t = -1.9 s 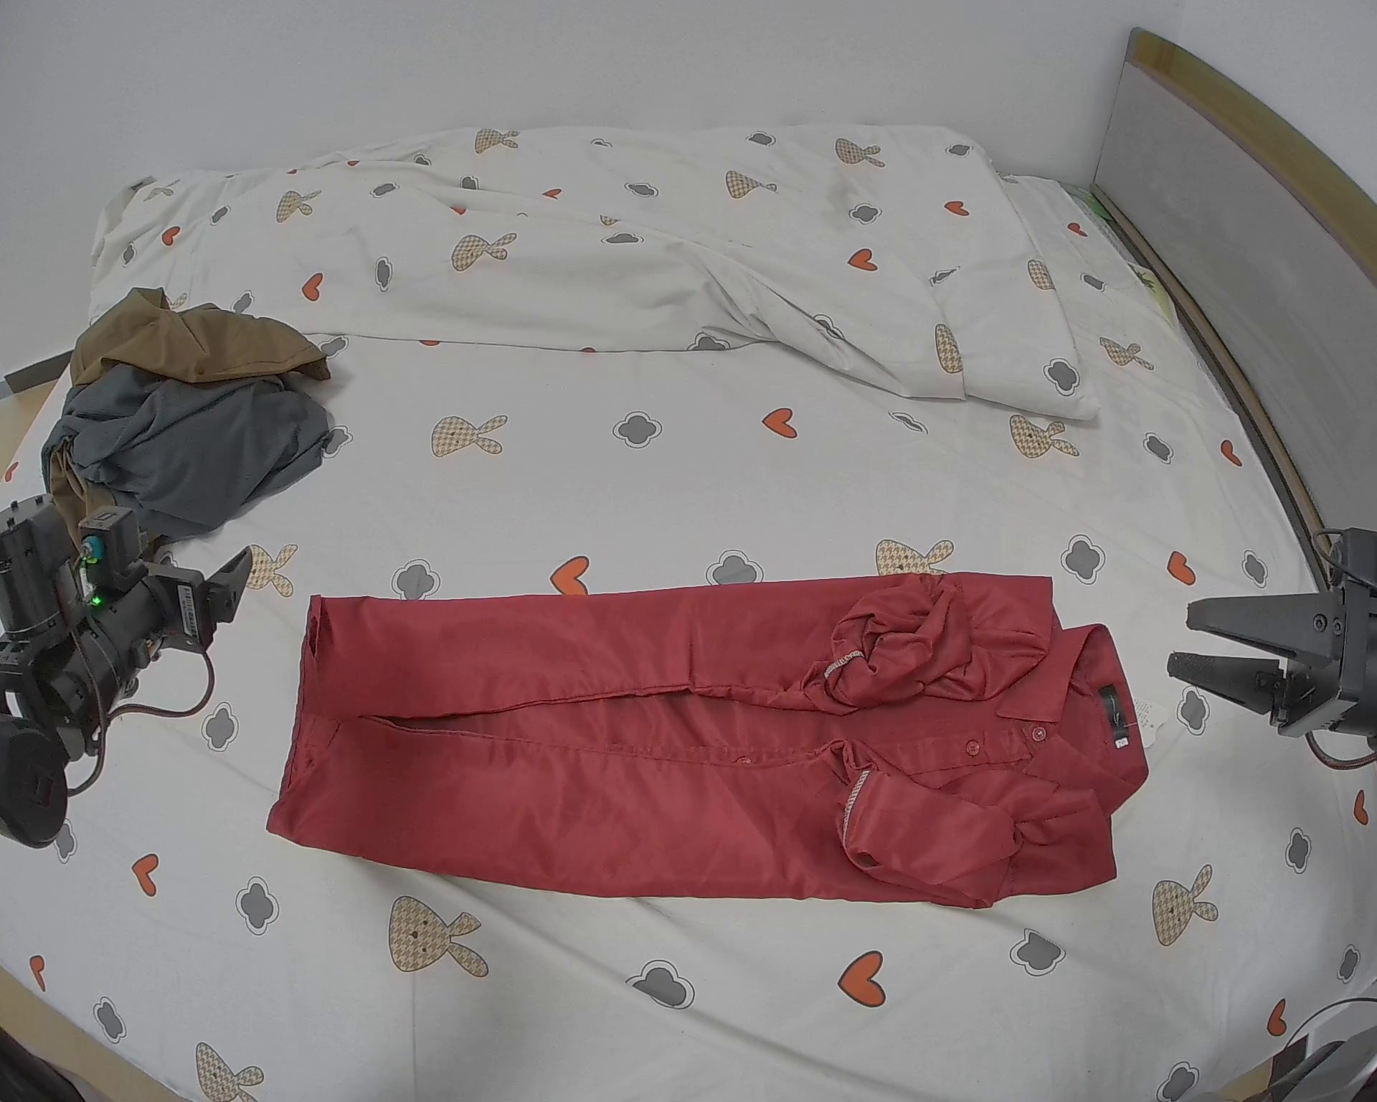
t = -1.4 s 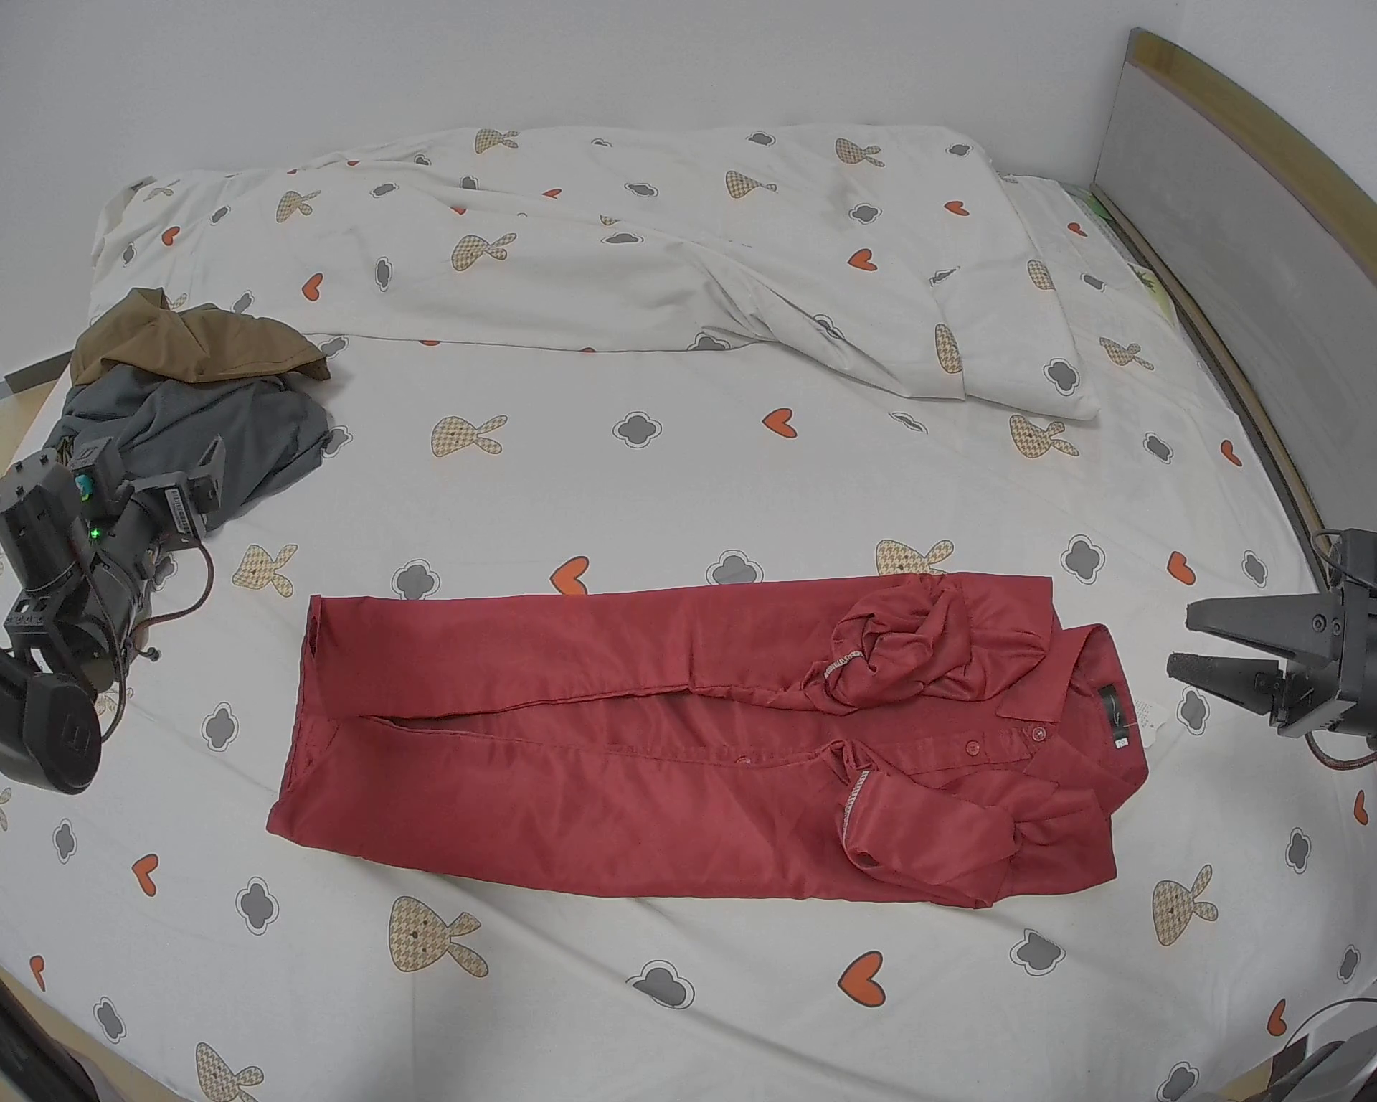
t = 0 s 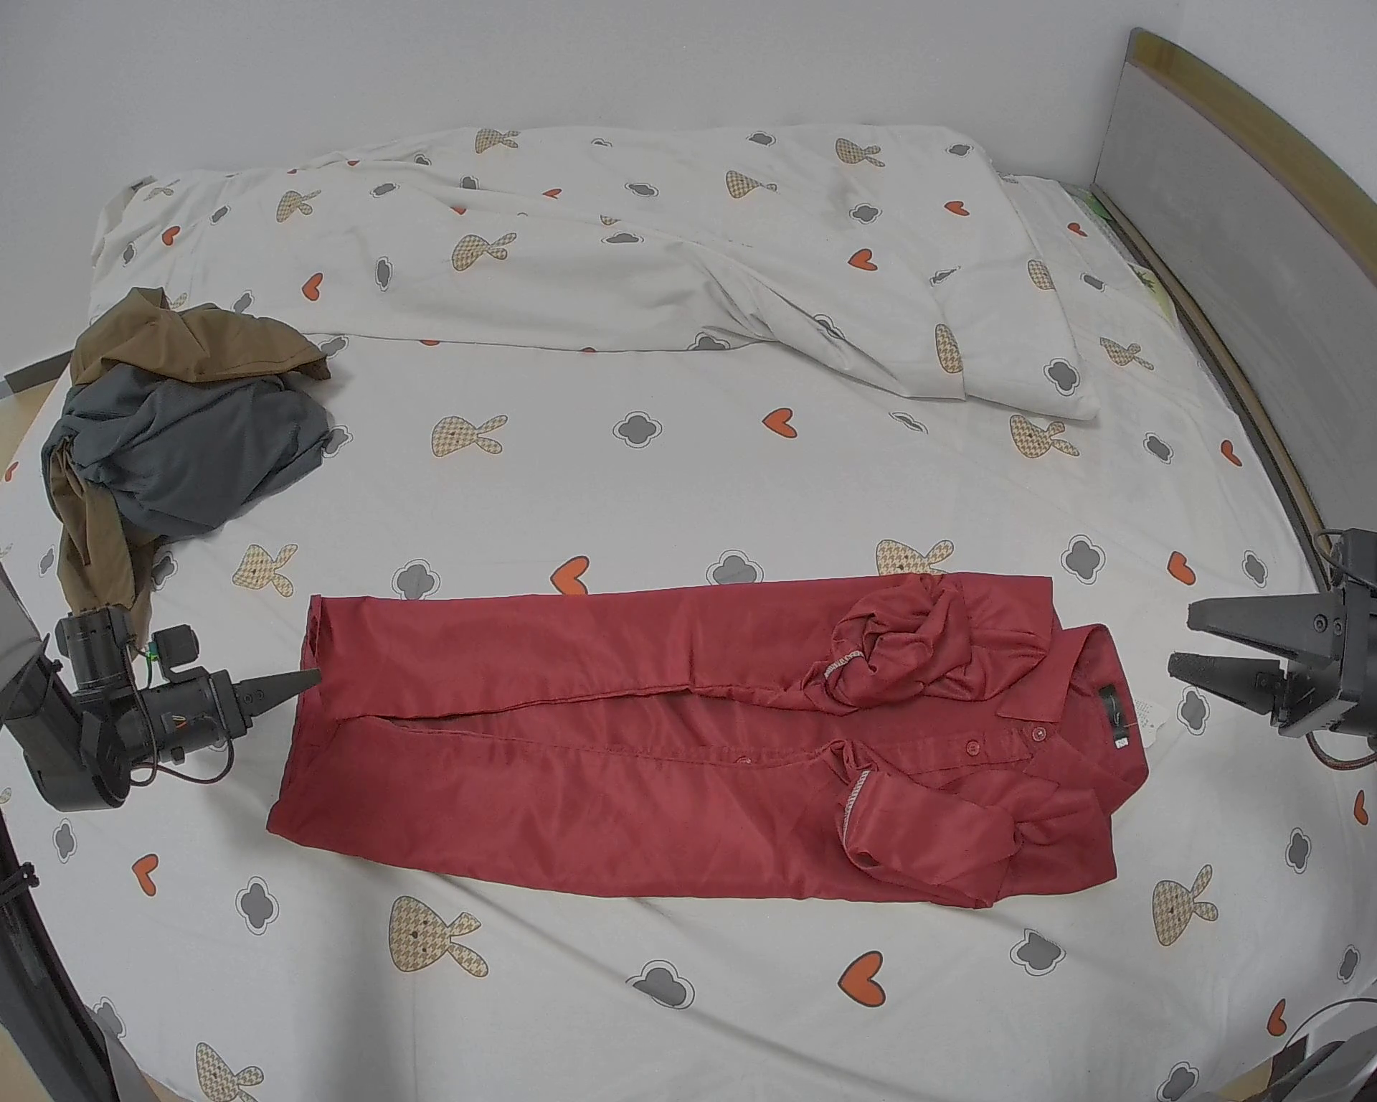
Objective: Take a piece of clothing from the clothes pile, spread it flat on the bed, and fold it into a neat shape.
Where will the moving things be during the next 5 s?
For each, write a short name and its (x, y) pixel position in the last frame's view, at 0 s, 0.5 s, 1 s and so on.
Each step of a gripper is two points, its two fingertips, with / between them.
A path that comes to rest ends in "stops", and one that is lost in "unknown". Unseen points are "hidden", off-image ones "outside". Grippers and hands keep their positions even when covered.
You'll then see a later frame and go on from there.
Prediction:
red button-up shirt: (719, 738) (719, 738) (719, 738) (719, 738) (719, 738) (714, 738) (639, 734) (598, 734) stops
robot's left gripper: (290, 677)/(320, 673) (318, 685)/(348, 682) (341, 699)/(371, 697) (341, 698)/(371, 697) (356, 699)/(380, 696) (352, 696)/(354, 696) (268, 680)/(269, 679) (227, 680)/(229, 679) (262, 683)/(264, 682) (230, 655)/(234, 655) (271, 655)/(275, 654)

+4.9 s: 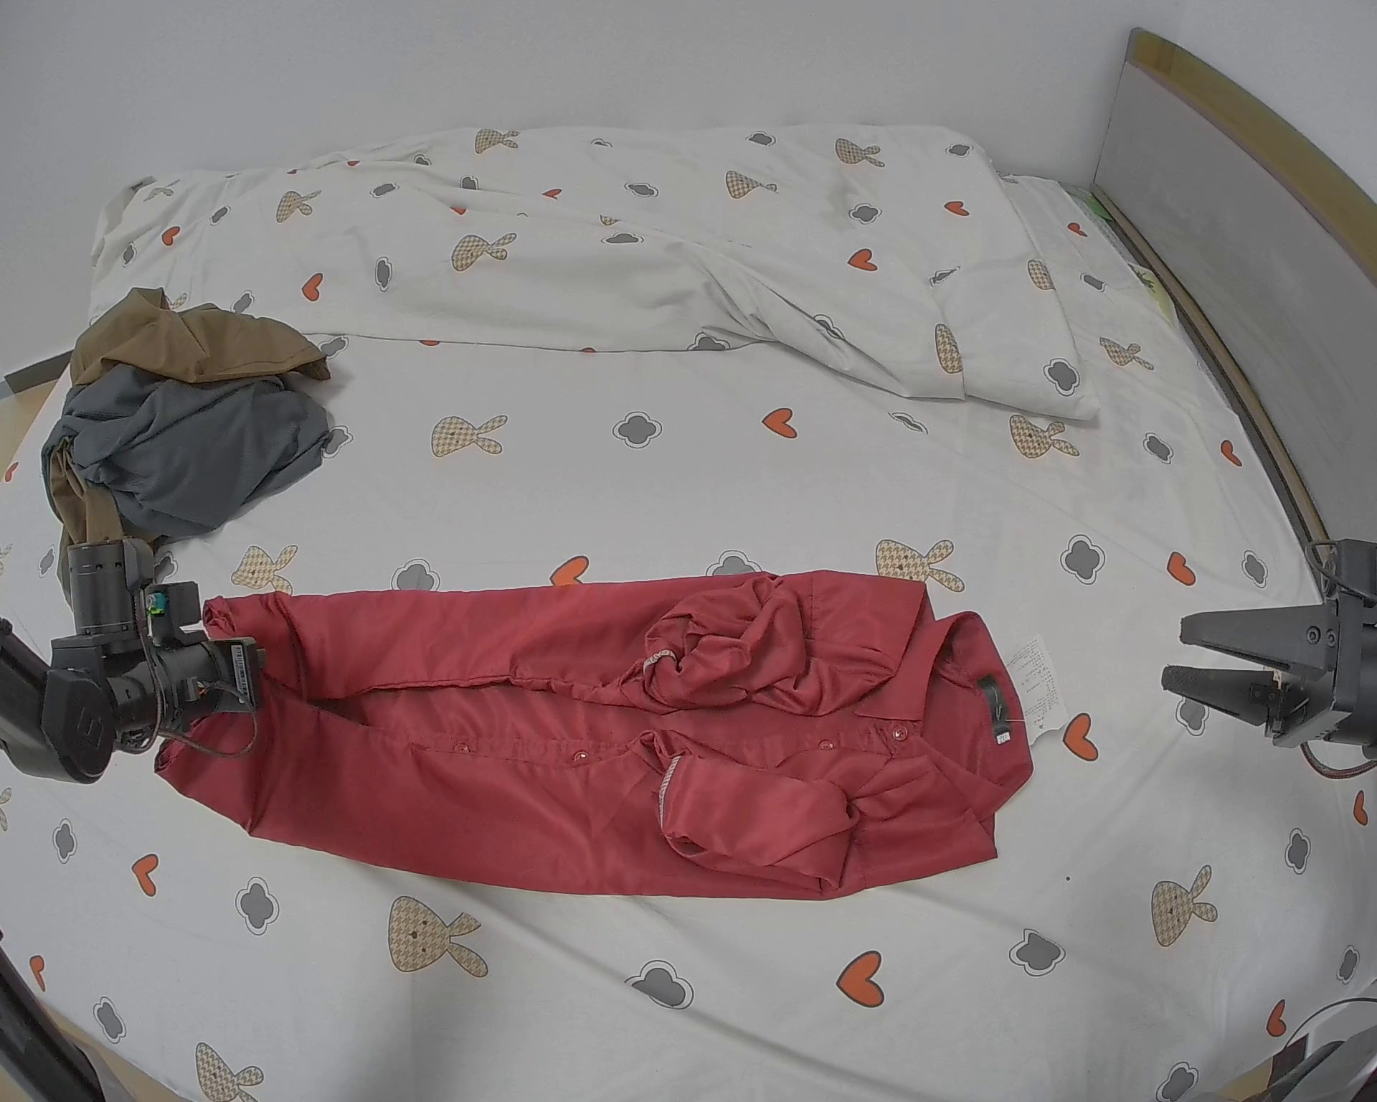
red button-up shirt: (598, 732) (598, 734) (596, 734) (593, 731) (593, 730) (590, 728) (562, 731) (524, 734) (515, 733) (539, 732) (554, 732)
robot's left gripper: (263, 653)/(267, 653) (272, 666)/(276, 666) (261, 669)/(265, 669) (253, 645)/(258, 644) (275, 632)/(280, 632) (283, 641)/(287, 641) (282, 638)/(287, 638) (299, 635)/(304, 635) (369, 579)/(374, 579) (490, 577)/(497, 577) (589, 593)/(596, 594)

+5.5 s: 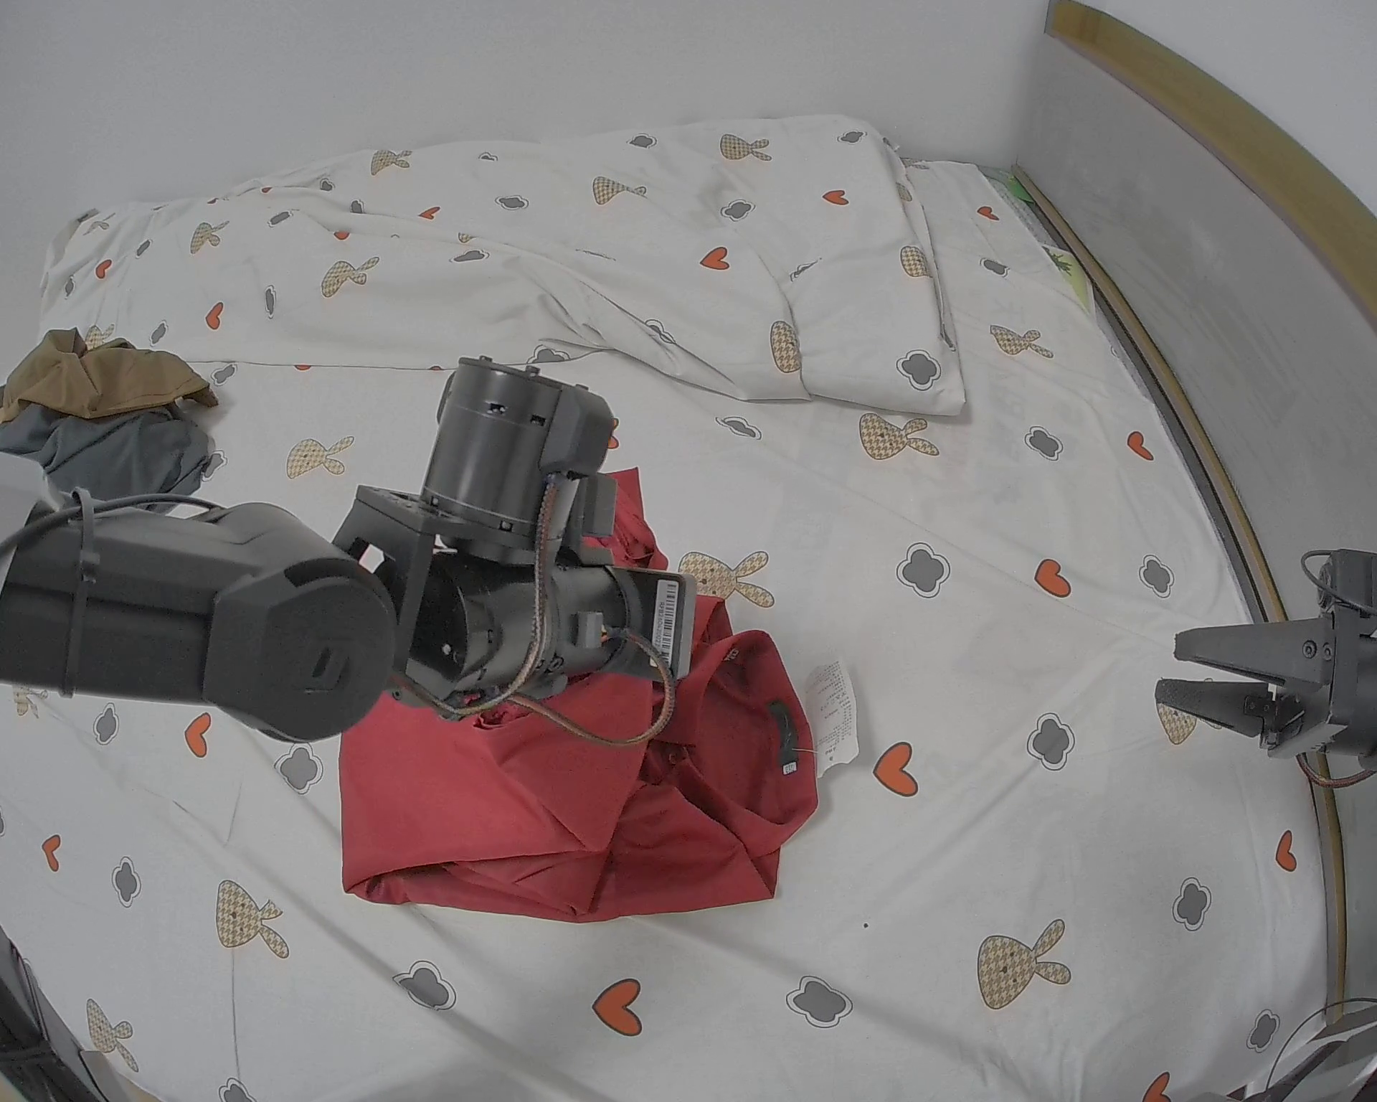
robot's left gripper: (658, 600)/(666, 601) (689, 629)/(697, 630) (732, 656)/(739, 658) (680, 635)/(822, 662) (575, 658)/(705, 667) (444, 741)/(539, 731) (438, 835)/(527, 828) (430, 847)/(519, 839) (337, 696)/(415, 672) (254, 599)/(310, 566) (257, 611)/(314, 582)
robot's right gripper: (1186, 636)/(1162, 684) (1185, 638)/(1161, 686) (1183, 641)/(1159, 688) (1183, 642)/(1159, 689) (1139, 680)/(1114, 720) (809, 684)/(846, 733) (712, 769)/(771, 816) (753, 761)/(808, 811) (795, 694)/(842, 752) (775, 720)/(823, 761) (720, 745)/(773, 782)

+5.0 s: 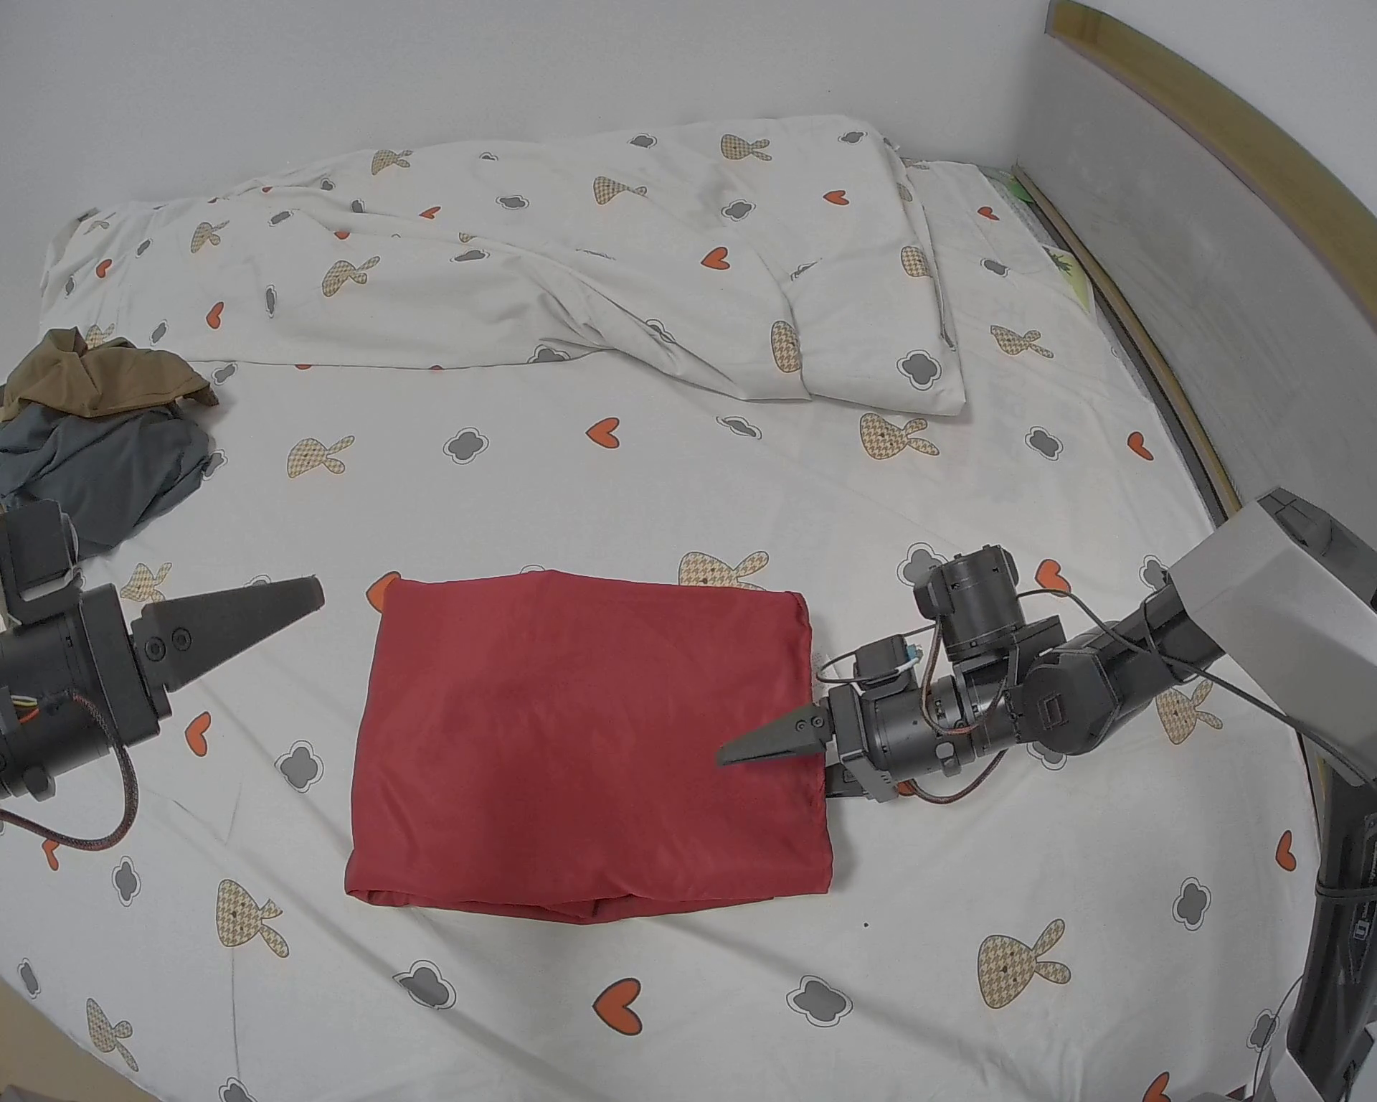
red button-up shirt: (589, 745) (589, 745) (589, 745) (589, 745) (589, 745) (633, 738) (753, 717) (902, 695) (1024, 678) (1048, 678) (1063, 678)
robot's left gripper: (257, 611)/(314, 582) (262, 618)/(321, 590) (273, 631)/(335, 605) (275, 634)/(338, 609) (279, 639)/(342, 614) (287, 648)/(352, 626) (298, 655)/(365, 632) (312, 667)/(384, 645) (322, 681)/(396, 661) (332, 693)/(408, 674) (337, 700)/(413, 681)
robot's right gripper: (720, 745)/(773, 782) (697, 739)/(751, 779) (756, 737)/(805, 781) (699, 737)/(752, 778) (719, 763)/(730, 770) (757, 745)/(762, 749) (903, 690)/(906, 695) (1057, 666)/(1059, 670) (1169, 658)/(1171, 662) (1196, 671)/(1198, 674) (1204, 626)/(1231, 660)

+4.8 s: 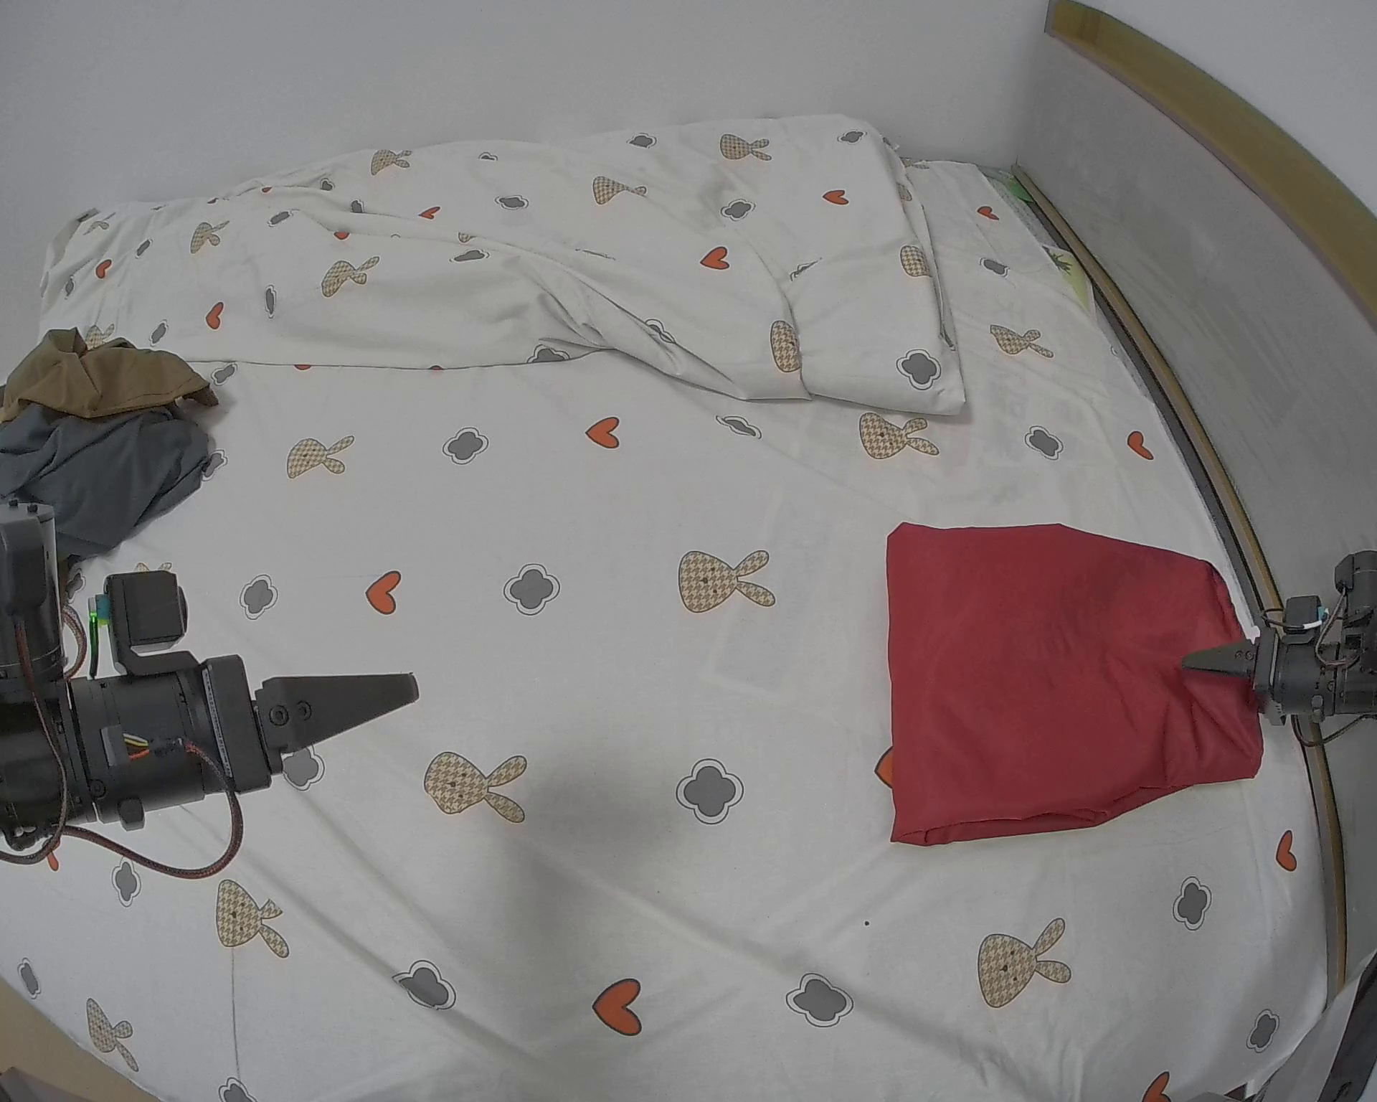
robot's left gripper: (335, 697)/(412, 679) (338, 702)/(416, 684) (324, 688)/(406, 665) (195, 685)/(304, 691) (88, 773)/(192, 793) (24, 906)/(107, 906) (26, 947)/(103, 951) (30, 952)/(106, 961) (38, 955)/(120, 975) (59, 912)/(158, 968) (48, 893)/(126, 937)
robot's right gripper: (1187, 656)/(1210, 685) (1249, 567)/(1278, 596) (1340, 515)/(1339, 550) (1354, 760)/(1300, 732) (1327, 788)/outside (1262, 944)/(1348, 865) (1279, 933)/(1345, 888) (1222, 1044)/(1300, 977) (1316, 907)/outside (1299, 920)/(1371, 870) (1299, 920)/(1371, 870)

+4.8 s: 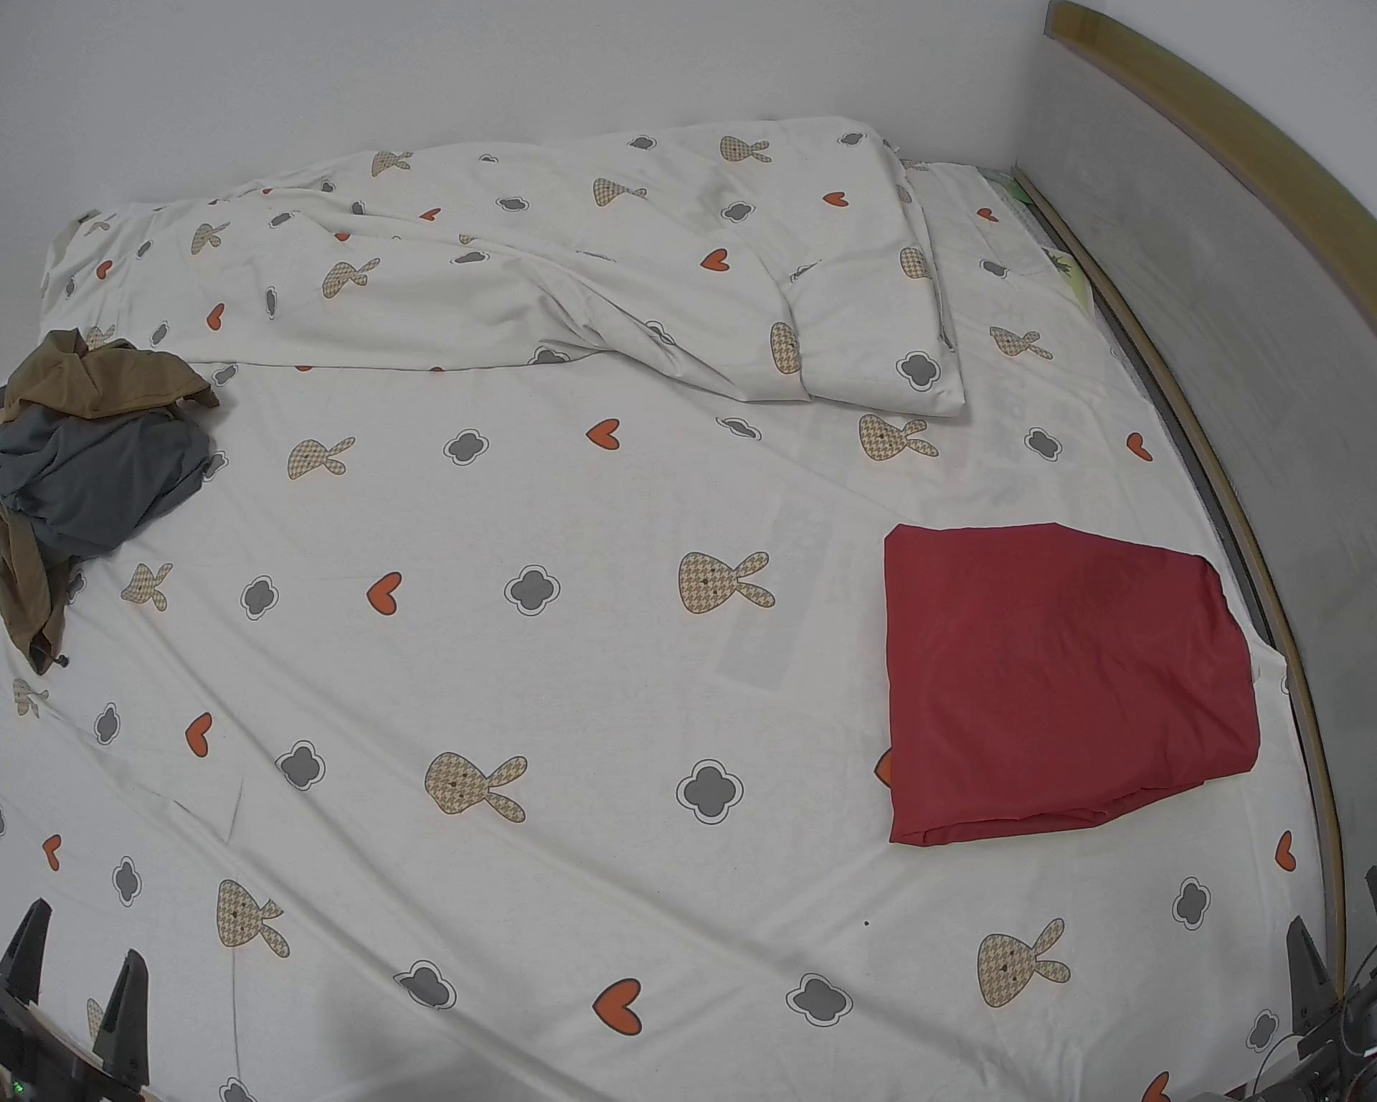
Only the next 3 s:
robot's left gripper: (51, 898)/(138, 947) (77, 925)/(142, 950) (65, 915)/(158, 964) stops

